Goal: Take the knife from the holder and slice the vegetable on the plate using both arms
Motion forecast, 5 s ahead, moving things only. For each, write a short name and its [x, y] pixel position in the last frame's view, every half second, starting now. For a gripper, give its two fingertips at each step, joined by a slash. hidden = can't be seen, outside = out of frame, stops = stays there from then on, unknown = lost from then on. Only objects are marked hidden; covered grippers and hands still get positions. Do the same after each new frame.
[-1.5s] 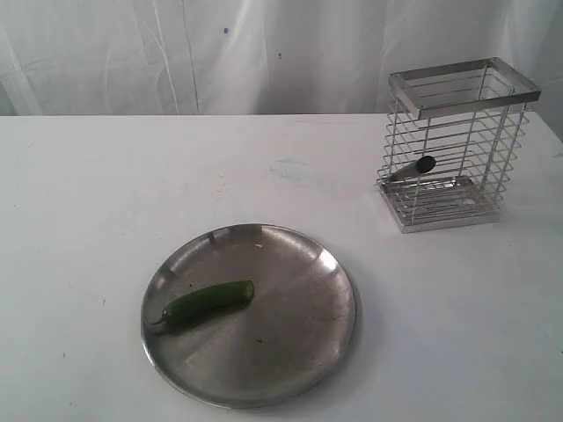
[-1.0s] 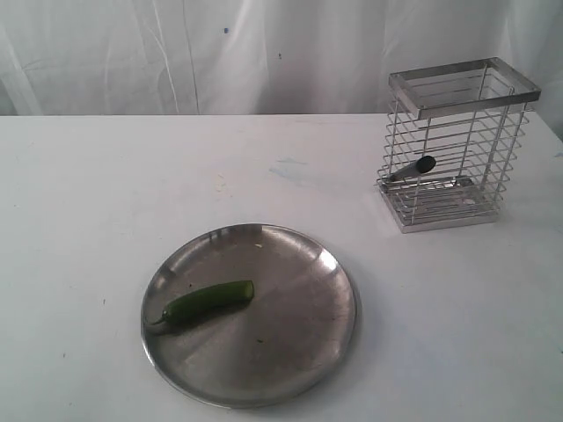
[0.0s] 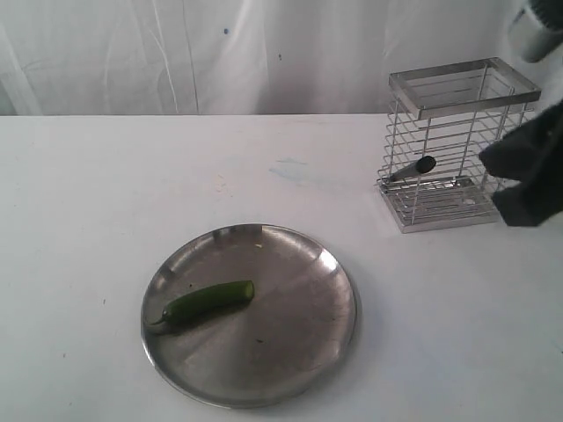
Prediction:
black knife: [403, 173] hidden hidden hidden hidden hidden hidden hidden hidden [424, 143] [407, 202]
wire knife holder: [453, 145] [453, 145] [453, 145] [453, 145] [469, 149] [483, 157] [473, 156] [440, 143] [433, 137] stops
robot's right gripper: [486, 177]/[506, 161] [424, 195]/[428, 153] [424, 201]/[414, 162] [422, 187]/[412, 165] [417, 179]/[415, 161] [429, 163]/[431, 144] [417, 184]/[405, 169] [416, 164]/[404, 149] [426, 140]/[413, 126] [459, 140]/[458, 115] [427, 243]/[446, 233]

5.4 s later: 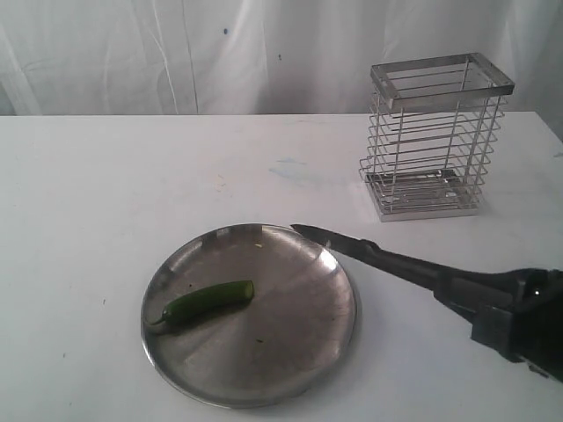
black knife: [387, 260] [389, 282] [367, 295] [333, 304] [309, 303] [303, 313] [301, 316] [302, 316] [302, 316] [300, 317] [300, 311]
robot's right gripper: [428, 296]/[446, 296] [431, 320]/[446, 327] [408, 347]/[424, 355] [343, 341]/[359, 345] [321, 361]/[336, 361] [330, 344]/[360, 339] [286, 307]/[313, 295] [318, 333]/[338, 323] [304, 334]/[322, 325] [288, 350]/[306, 337] [287, 355]/[302, 344]

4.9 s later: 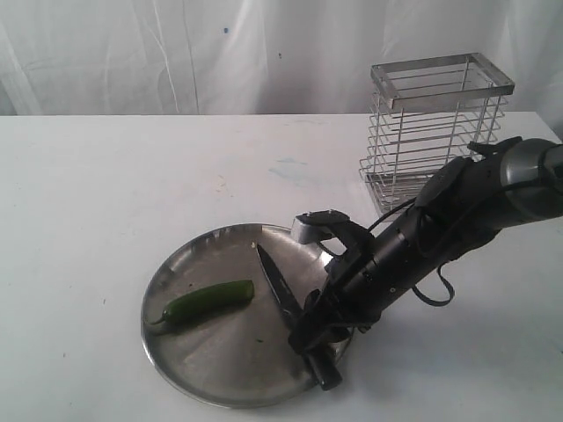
black knife: [296, 317] [316, 287] [336, 270] [342, 293] [325, 288] [302, 319] [269, 330] [265, 339] stops
round steel plate: [249, 315] [244, 321] [240, 325] stops
green cucumber: [207, 302] [200, 312] [194, 320] stops
robot's left gripper: outside outside outside outside outside outside outside outside [105, 240]/[142, 244] [142, 240]/[176, 243] [171, 246]/[203, 250]
robot's right gripper: [285, 355]/[303, 343] [289, 348]/[298, 343] [357, 313]/[369, 307] [361, 356]/[373, 347] [335, 342]/[349, 336] [332, 377]/[348, 367] [276, 378]/[290, 369] [276, 384]/[291, 375] [271, 386]/[286, 378] stops

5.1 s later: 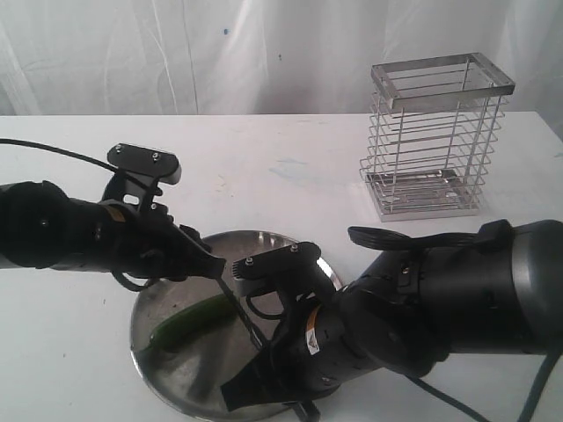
robot's left gripper: [176, 243]/[208, 247] [186, 246]/[218, 250] [186, 247]/[218, 251] [186, 248]/[218, 252] [186, 259]/[217, 263] [197, 254]/[228, 257] [194, 261]/[225, 267] [194, 265]/[224, 271] [194, 247]/[225, 255] [192, 263]/[221, 272] [191, 272]/[220, 280]

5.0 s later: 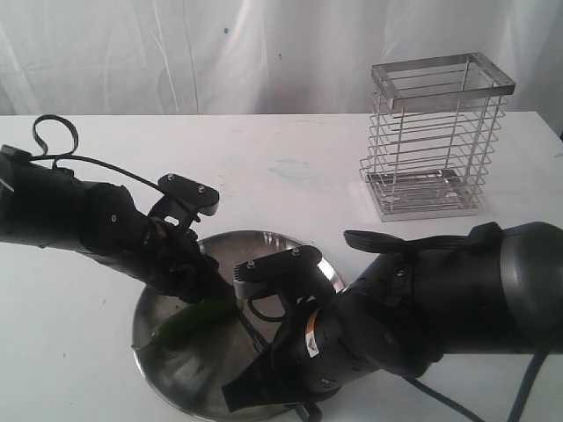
black knife: [262, 343] [264, 345] [274, 352] [275, 355] [274, 355] [272, 353] [273, 352] [273, 353] [272, 353] [273, 353] [276, 356]
robot's left gripper: [191, 272]/[220, 280] [168, 276]/[202, 293] [172, 299]/[206, 317] [174, 297]/[209, 314] [177, 281]/[213, 297] [185, 276]/[223, 287] [203, 283]/[239, 296] [205, 281]/[242, 295] [201, 277]/[236, 294] [173, 293]/[207, 313] [179, 300]/[202, 311]
robot's right gripper: [271, 391]/[286, 383] [271, 391]/[286, 383] [288, 410]/[303, 401] [291, 409]/[305, 399] [289, 409]/[304, 398] [286, 405]/[300, 395] [285, 404]/[300, 394] [287, 405]/[302, 395] stops

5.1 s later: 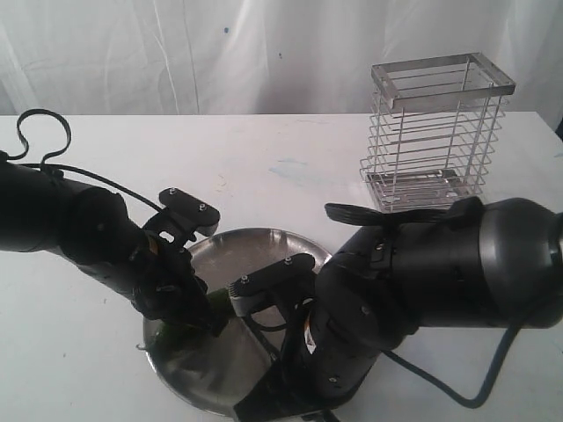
black knife: [276, 356] [271, 341] [271, 344] [283, 353] [285, 334] [281, 299] [283, 298] [278, 308] [276, 324] [272, 327] [266, 328]
robot's left gripper: [180, 299]/[203, 309] [180, 299]/[203, 309] [180, 300]/[203, 310] [180, 300]/[203, 310] [179, 301]/[202, 311] [180, 302]/[203, 311] [180, 307]/[215, 315] [175, 266]/[211, 277] [155, 261]/[192, 270] stops
robot's right gripper: [293, 413]/[308, 402] [279, 381]/[293, 370] [290, 393]/[303, 381] [318, 412]/[329, 398] [290, 381]/[301, 368] [310, 338]/[321, 325] [305, 332]/[317, 320] [296, 347]/[309, 335] [301, 376]/[313, 363] [291, 373]/[304, 361] [282, 368]/[295, 357]

